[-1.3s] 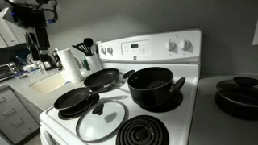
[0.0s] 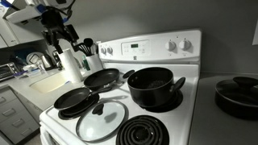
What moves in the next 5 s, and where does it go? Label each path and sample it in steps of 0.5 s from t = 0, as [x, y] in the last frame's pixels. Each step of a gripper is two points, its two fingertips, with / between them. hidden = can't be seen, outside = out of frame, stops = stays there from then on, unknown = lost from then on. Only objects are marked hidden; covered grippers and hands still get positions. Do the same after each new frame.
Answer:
gripper: [77, 50]/[62, 52] [95, 48]/[79, 51] [98, 49]/[83, 52] [97, 49]/[84, 51] [97, 49]/[84, 51] [97, 49]/[85, 51] [102, 45]/[91, 48] [98, 46]/[87, 49] [97, 46]/[87, 49] [99, 47]/[88, 49] [100, 47]/[89, 49]

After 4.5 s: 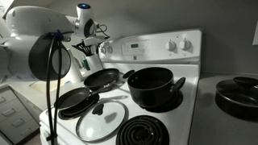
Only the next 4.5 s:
gripper: [99, 47]/[88, 49] [100, 47]/[89, 49] [100, 47]/[90, 49] [101, 47]/[90, 50] [101, 47]/[91, 50] [101, 47]/[91, 50] [100, 45]/[90, 48] [99, 43]/[89, 47] [96, 38]/[84, 40] [97, 36]/[85, 38]

